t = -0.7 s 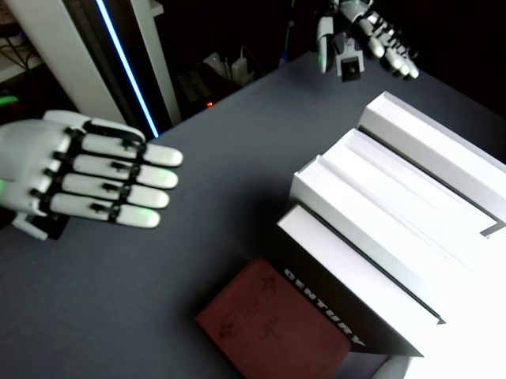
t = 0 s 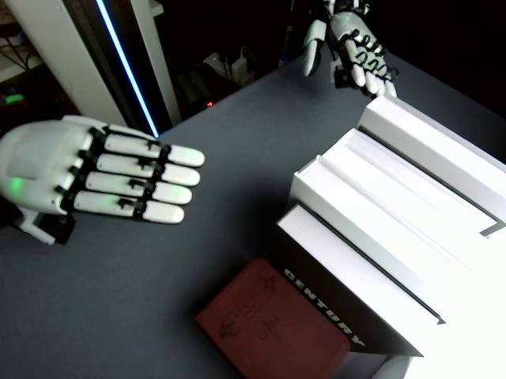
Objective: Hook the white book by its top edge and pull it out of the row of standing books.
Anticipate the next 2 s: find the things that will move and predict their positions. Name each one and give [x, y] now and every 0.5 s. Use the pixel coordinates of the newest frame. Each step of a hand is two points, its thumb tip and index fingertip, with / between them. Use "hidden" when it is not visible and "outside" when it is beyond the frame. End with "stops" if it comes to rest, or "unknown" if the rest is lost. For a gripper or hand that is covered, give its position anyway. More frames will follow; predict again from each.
white hardcover book: [368, 246] [368, 246] [368, 246] [328, 207] [309, 218]
left robot hand: [157, 142]/[203, 159] [203, 143]/[266, 169] [250, 144]/[330, 180] [213, 111]/[288, 125] [179, 121]/[228, 146]
right robot hand: [307, 75]/[361, 85] [308, 78]/[362, 91] [310, 80]/[363, 96] [314, 79]/[369, 93] [317, 77]/[375, 87]

